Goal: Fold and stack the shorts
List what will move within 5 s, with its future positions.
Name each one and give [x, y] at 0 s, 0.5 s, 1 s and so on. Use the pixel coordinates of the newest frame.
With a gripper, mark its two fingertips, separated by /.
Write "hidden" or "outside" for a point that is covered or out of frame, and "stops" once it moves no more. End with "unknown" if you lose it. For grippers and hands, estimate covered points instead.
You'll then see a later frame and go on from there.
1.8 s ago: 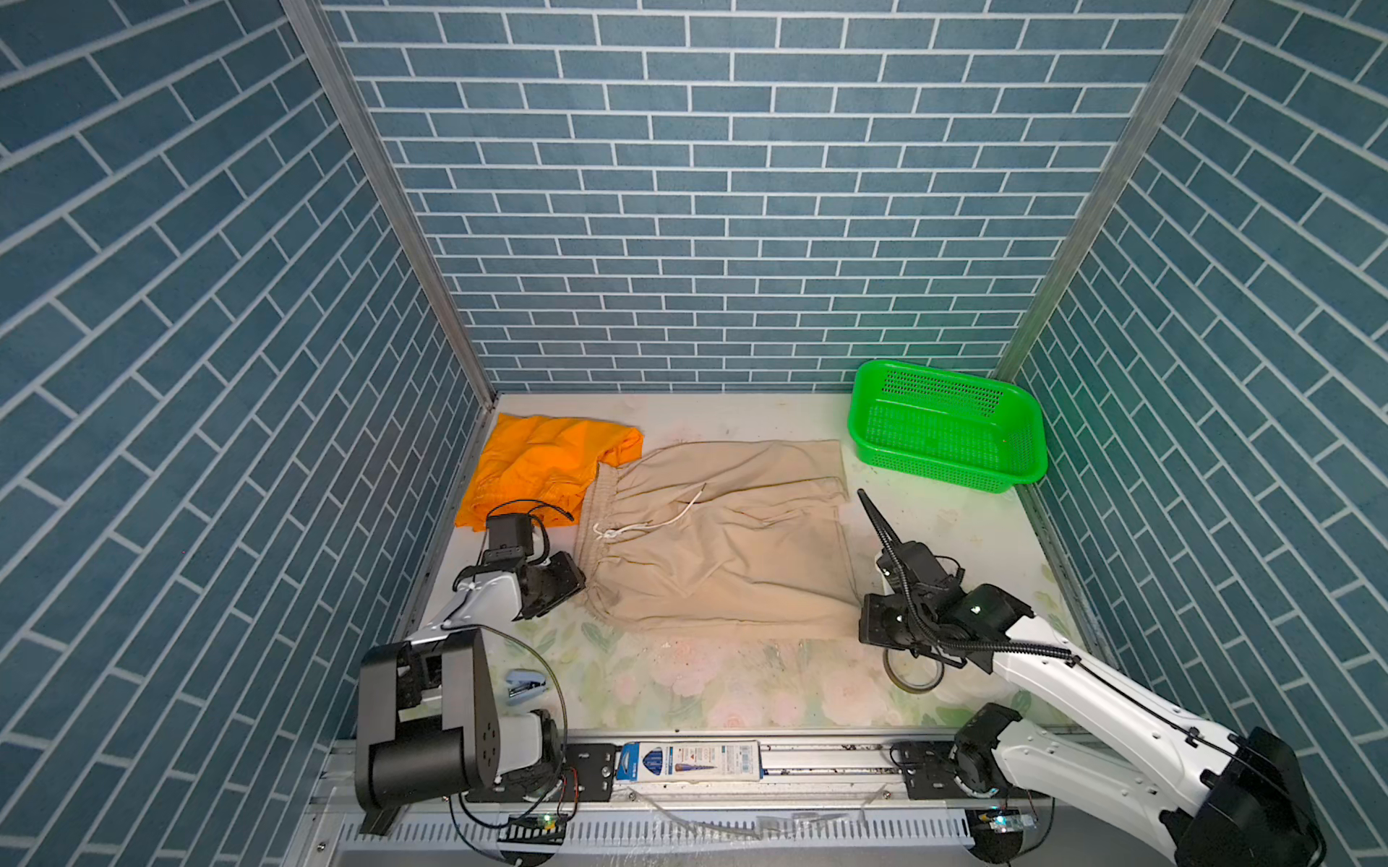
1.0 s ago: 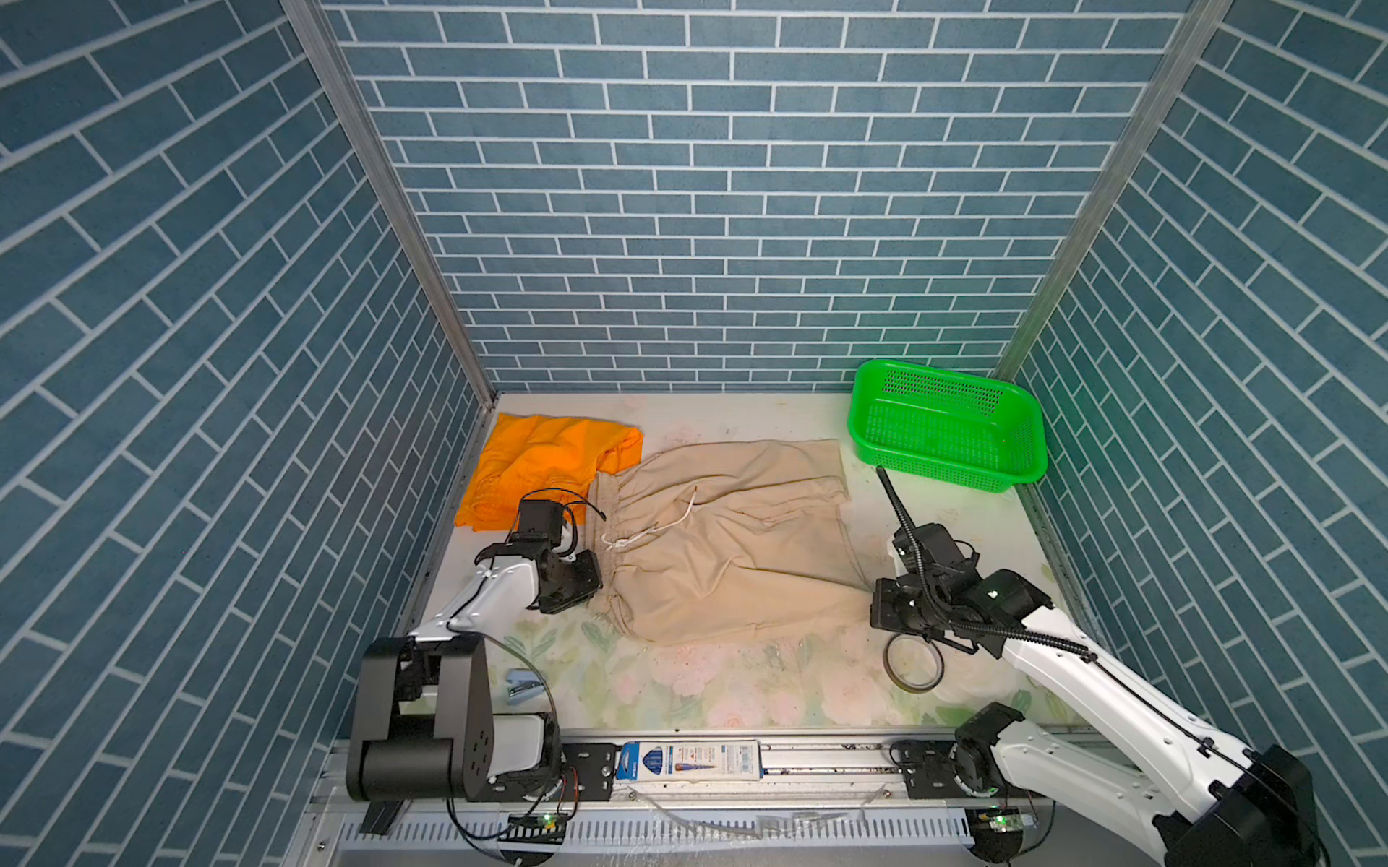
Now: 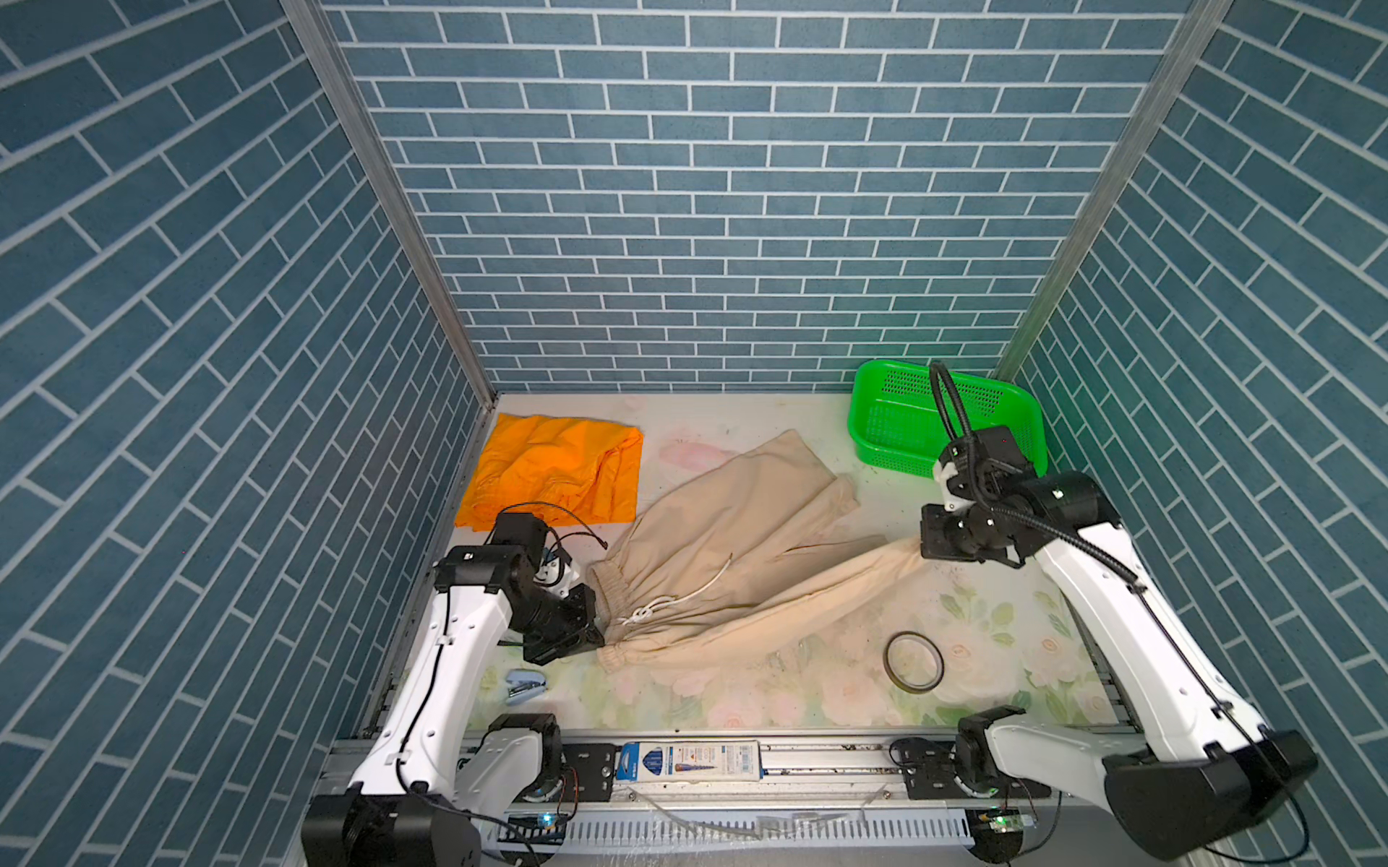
beige drawstring shorts: [733, 564] [743, 548] [750, 539] [746, 538] [744, 538] [744, 538] [744, 538] [744, 538] [742, 536] [747, 548] [753, 557]
robot's left gripper: [607, 642]/[607, 642] [613, 600]/[613, 600] [596, 586]/[596, 586] [578, 571]/[599, 559] [554, 492]/[590, 475] [624, 581]/[658, 561] [633, 566]/[667, 548] [618, 569]/[651, 550] [616, 573]/[649, 556] [596, 577]/[635, 561] [599, 579]/[637, 565]
robot's right gripper: [930, 542]/[932, 542] [881, 444]/[882, 444] [844, 428]/[845, 428] [815, 434]/[820, 434] [810, 426]/[827, 425] [848, 526]/[872, 528] [871, 536]/[899, 544] [861, 525]/[888, 537] [846, 507]/[858, 513] [854, 527]/[855, 528] [885, 557]/[896, 564]

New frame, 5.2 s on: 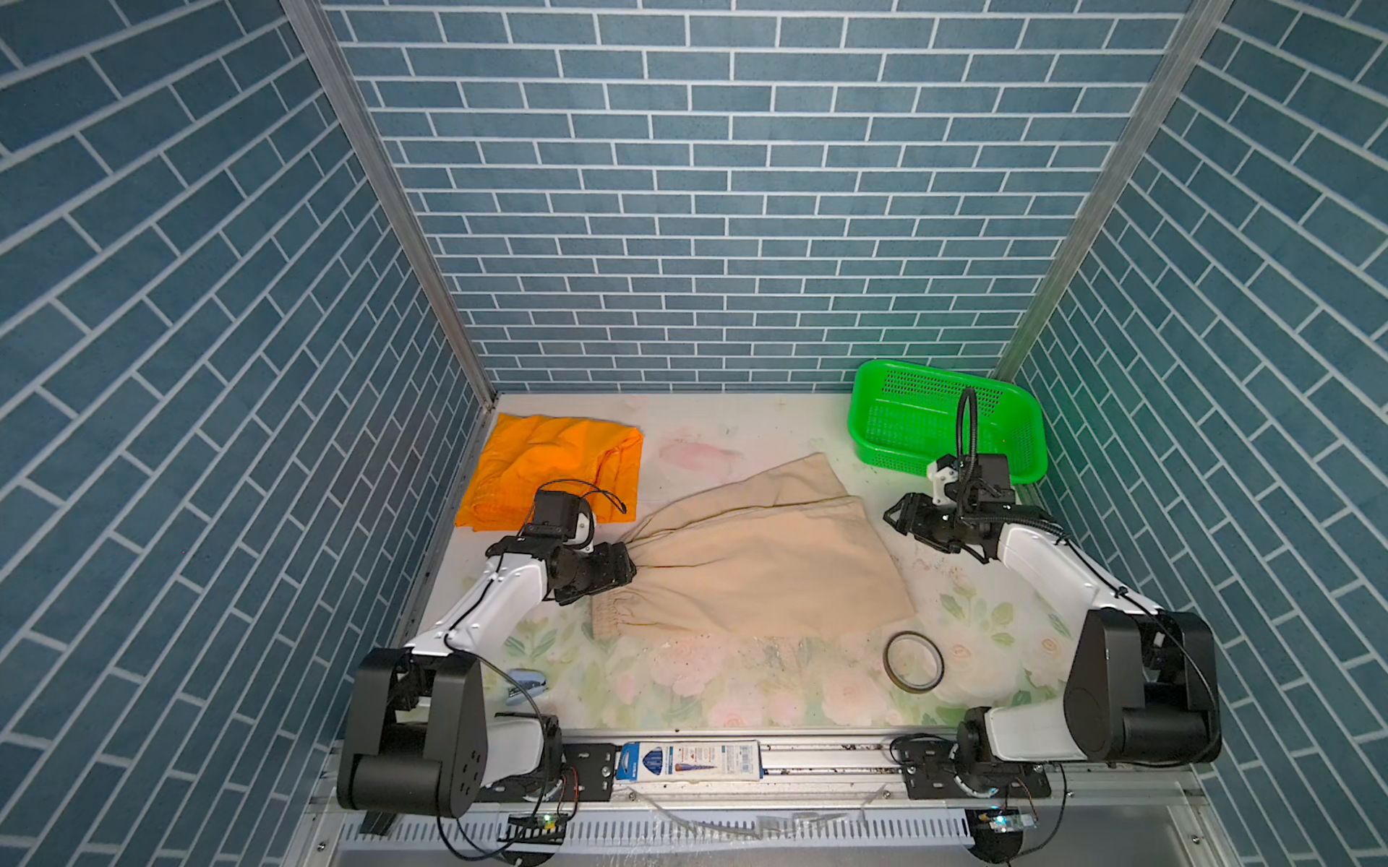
robot's left gripper: [598, 582]/[637, 568] [591, 581]/[632, 564] [594, 583]/[634, 567] [590, 590]/[631, 574] [589, 593]/[630, 578] [596, 560]/[641, 543] [622, 571]/[664, 556] [620, 575]/[662, 560] [546, 534]/[598, 514] [508, 578]/[556, 545] [510, 577]/[553, 541]
robot's right gripper: [886, 517]/[910, 529] [850, 502]/[872, 509] [846, 500]/[847, 500] [847, 449]/[848, 449] [832, 436]/[844, 438] [866, 483]/[890, 487] [847, 581]/[867, 584] [866, 588]/[889, 592] [758, 578]/[779, 558] [644, 613]/[658, 578] [640, 619]/[651, 582]

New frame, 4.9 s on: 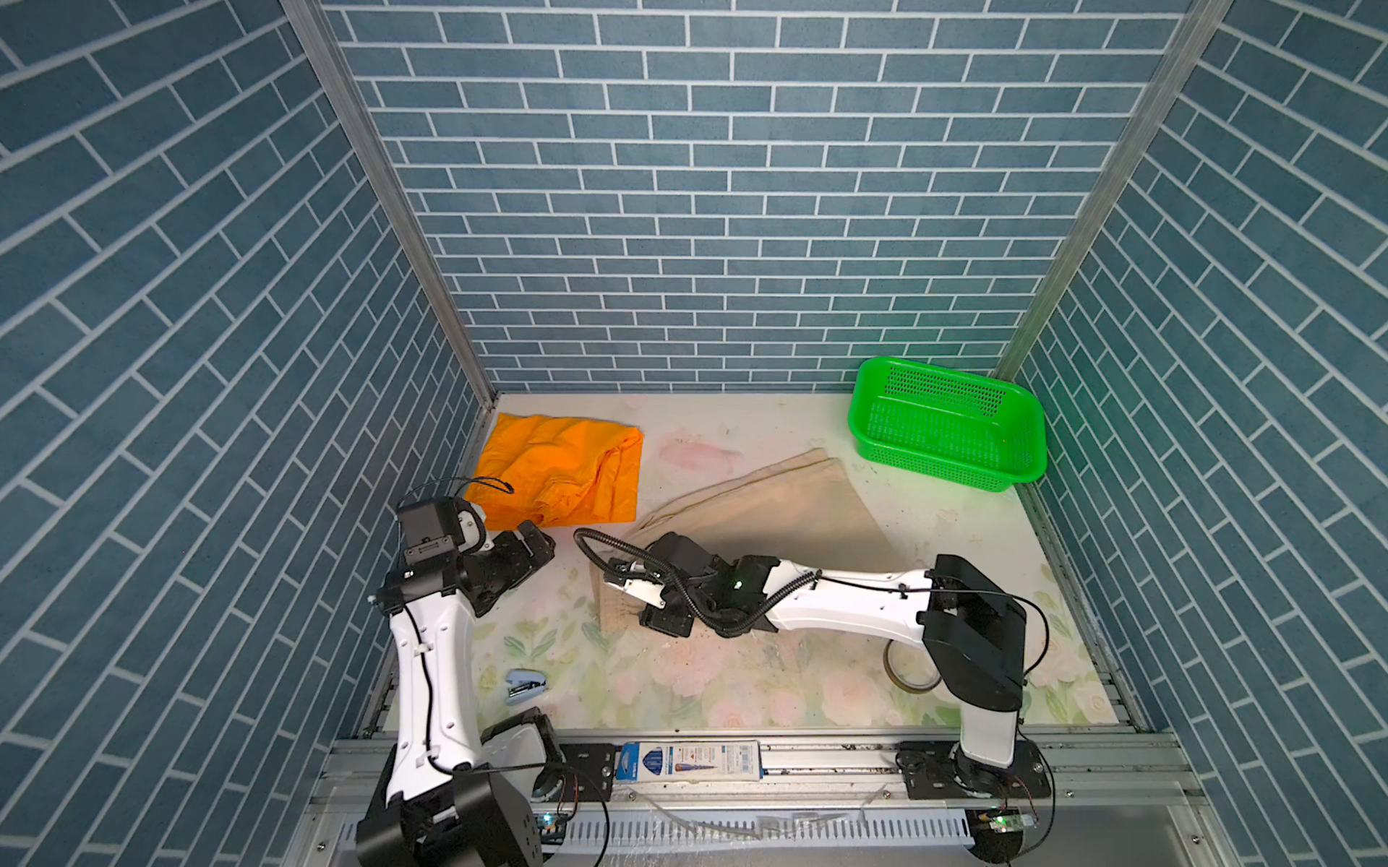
beige drawstring shorts: [759, 544] [759, 544] [759, 544] [759, 544] [759, 544] [759, 544] [752, 544] [726, 555] [724, 572] stops
robot's left gripper: [511, 578]/[554, 542] [509, 577]/[549, 539] [512, 577]/[551, 539] [537, 589]/[568, 548] [583, 602]/[607, 563] [607, 586]/[629, 560] [614, 570]/[615, 569] [599, 545]/[601, 544] [596, 527]/[599, 526] [605, 526]/[607, 525] [608, 523]/[610, 523]
robot's right gripper: [640, 615]/[652, 578] [614, 643]/[619, 603] [615, 630]/[619, 601] [619, 611]/[620, 608] [617, 604]/[619, 601] [616, 601]/[617, 598] [633, 607]/[643, 588] [722, 558]/[723, 557] [674, 637]/[674, 636] [678, 538]/[678, 538] [663, 530]/[663, 530]

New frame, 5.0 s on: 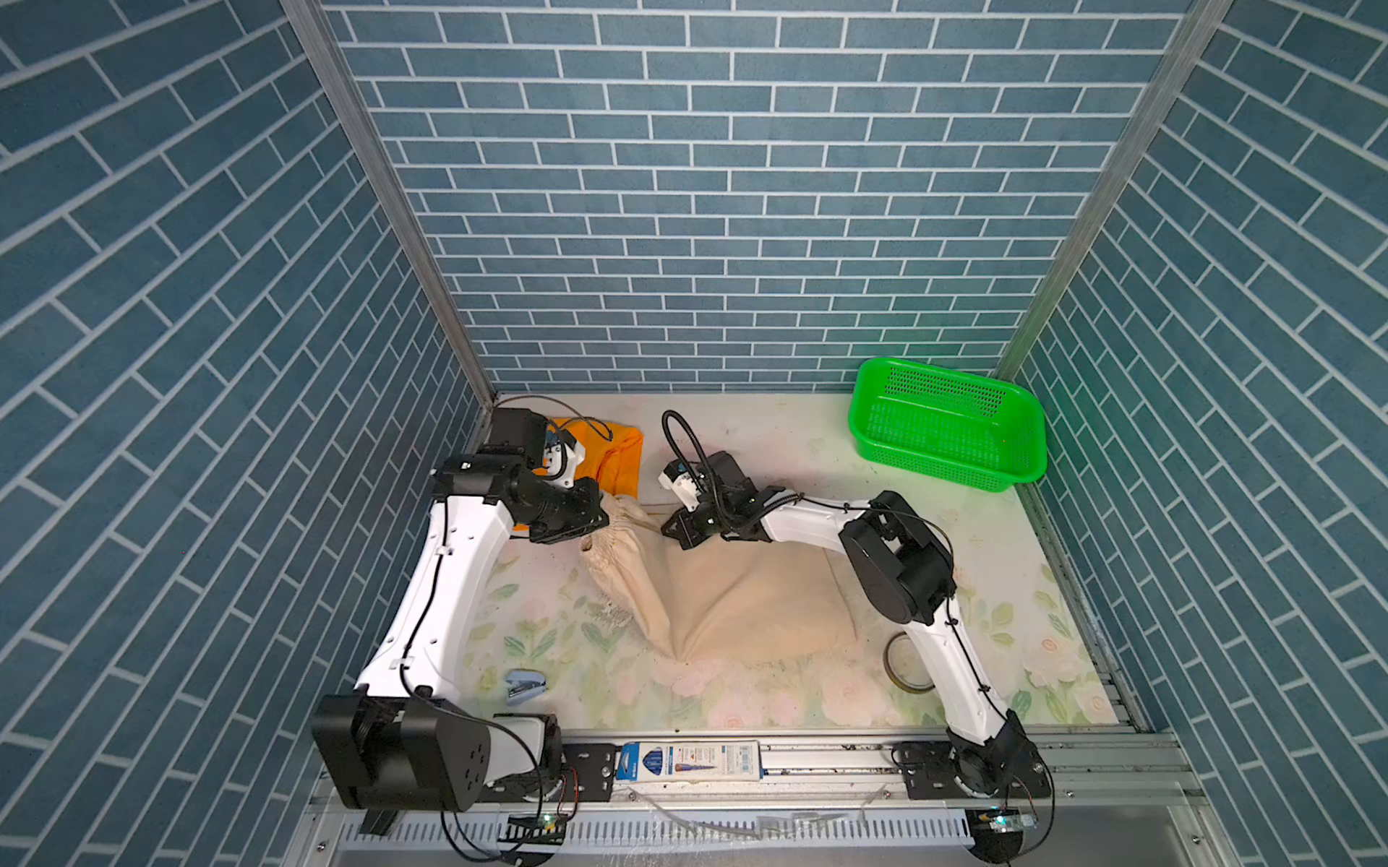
beige drawstring shorts: [726, 579] [726, 579] [717, 573] [724, 576] [733, 580] [747, 586] [761, 585] [767, 582] stops
robot's left gripper: [608, 523]/[610, 523] [609, 508]/[611, 507] [605, 501]/[608, 501] [626, 510]/[629, 509] [702, 515]/[705, 515] [783, 554]/[786, 554] [792, 558]/[823, 569] [717, 516]/[773, 528] [758, 616]/[759, 616] [812, 655]/[812, 655] [796, 656]/[796, 656]
robot's right gripper: [663, 530]/[663, 530] [696, 577]/[696, 577] [673, 647]/[674, 647] [726, 611]/[727, 610] [817, 665]/[817, 665] [812, 664]/[812, 664] [811, 656]/[816, 655] [833, 623]/[860, 629] [815, 607]/[843, 619] [811, 595]/[833, 606] [817, 597]/[818, 597]

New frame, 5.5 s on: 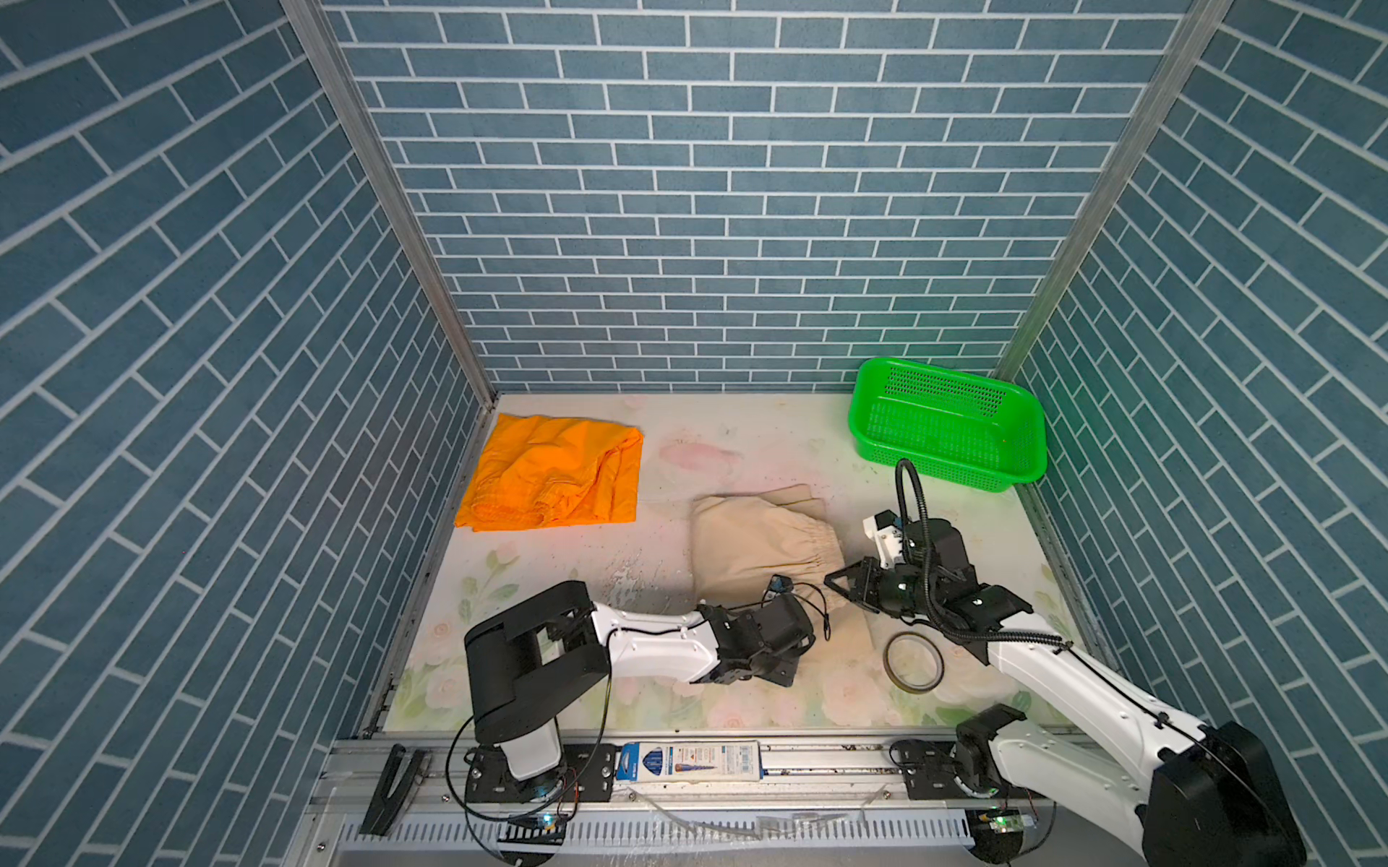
beige drawstring shorts: [774, 579] [776, 579] [776, 579] [776, 579] [776, 579] [776, 579] [774, 579] [750, 566] stops
robot's left gripper: [787, 656]/[787, 656] [785, 657]/[785, 657] [754, 637]/[798, 650] [646, 570]/[702, 565] [683, 635]/[728, 630] [725, 652]/[739, 652] [718, 636]/[721, 636] [686, 571]/[687, 571] [639, 568]/[692, 576] [607, 617]/[662, 611] [627, 626]/[678, 616]
robot's right gripper: [828, 580]/[830, 581] [838, 611]/[846, 615] [839, 565]/[859, 568] [811, 600]/[833, 596] [781, 526]/[809, 512] [754, 500]/[778, 484] [767, 510]/[782, 501] [818, 563]/[835, 563] [802, 501]/[827, 493] [768, 513]/[790, 494] [786, 521]/[807, 507]

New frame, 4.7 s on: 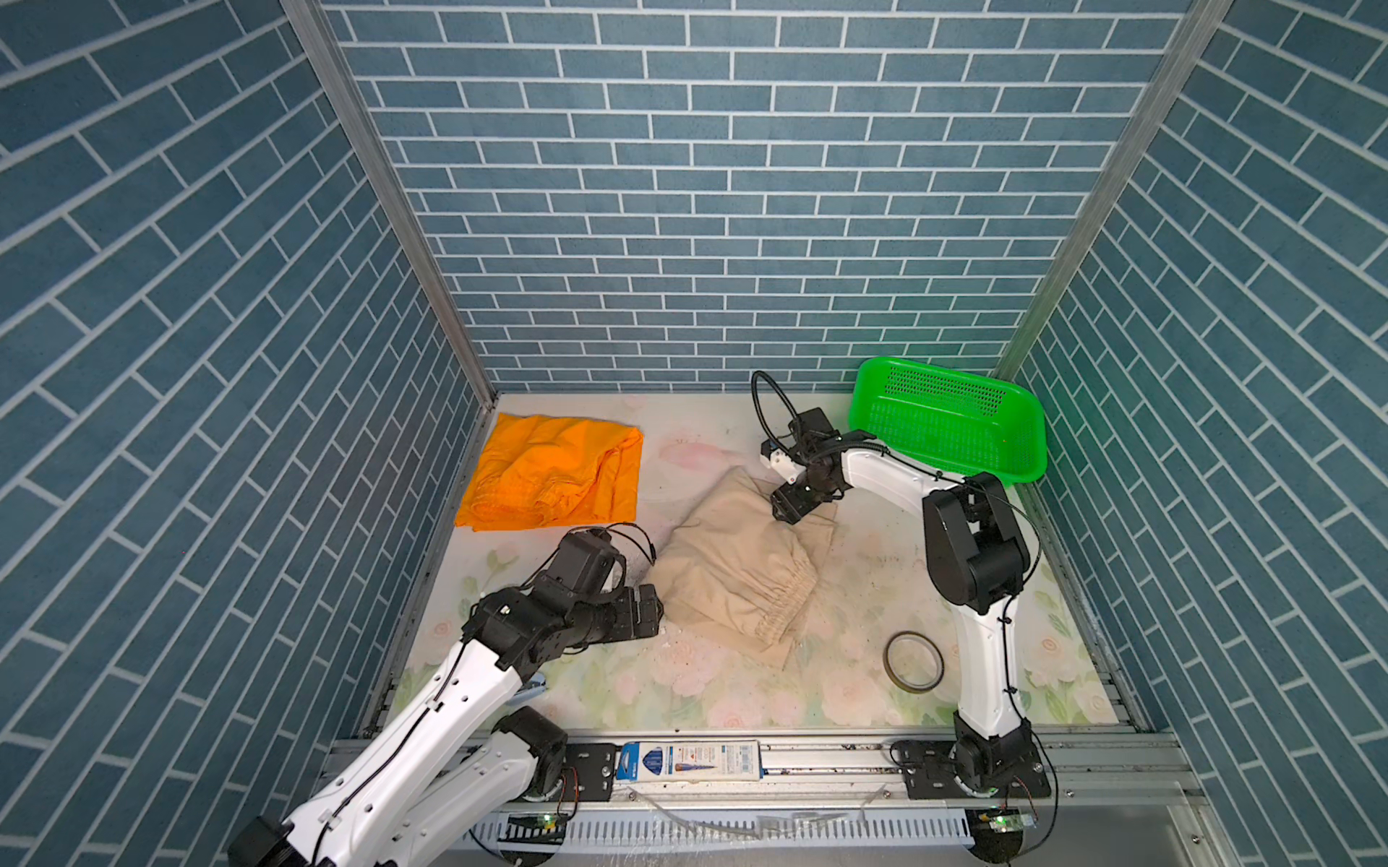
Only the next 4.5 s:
orange folded shorts: [553, 470] [553, 470] [553, 470] [553, 470] [553, 470] [560, 490] [567, 510] stops
robot's left gripper: [610, 620]/[664, 611] [638, 626]/[685, 615] [629, 604]/[680, 597] [538, 470]/[595, 461] [529, 461]/[577, 453] [554, 494]/[591, 484] [571, 530]/[607, 520] [569, 521]/[617, 507] [633, 609]/[678, 594] [680, 617]/[722, 602]
robot's right gripper: [777, 516]/[799, 498] [786, 527]/[805, 516] [815, 578]/[829, 576] [828, 549]/[855, 545] [787, 535]/[822, 521] [787, 540]/[821, 527] [799, 563]/[826, 553] [819, 585]/[858, 578] [804, 534]/[840, 520] [799, 535]/[829, 527]

